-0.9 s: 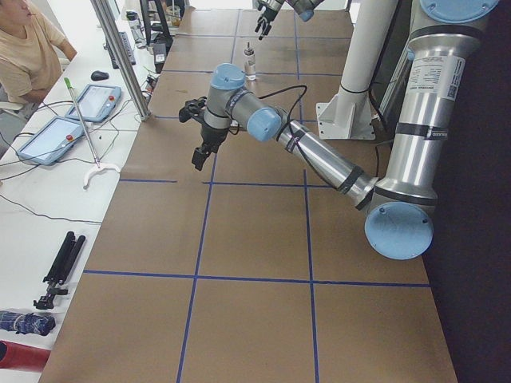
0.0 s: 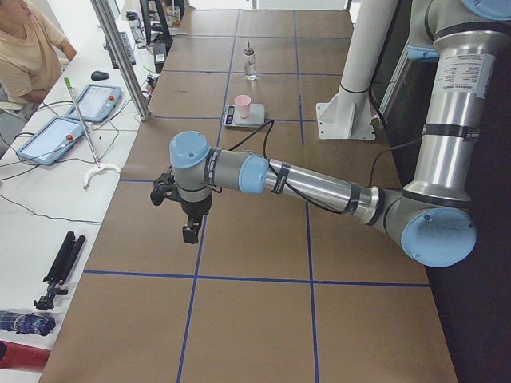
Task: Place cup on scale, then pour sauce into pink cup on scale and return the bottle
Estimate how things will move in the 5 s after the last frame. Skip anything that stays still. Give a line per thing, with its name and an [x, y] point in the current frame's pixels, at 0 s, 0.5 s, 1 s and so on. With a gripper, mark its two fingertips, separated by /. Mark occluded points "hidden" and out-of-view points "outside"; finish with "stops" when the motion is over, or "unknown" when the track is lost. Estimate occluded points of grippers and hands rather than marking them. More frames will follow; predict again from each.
robot's left gripper: [194, 239]/[205, 214] [194, 280]/[208, 252] [193, 282]/[203, 253] [197, 275]/[207, 247] [199, 271]/[210, 244] [205, 279]/[217, 251] [208, 273]/[217, 245] stops

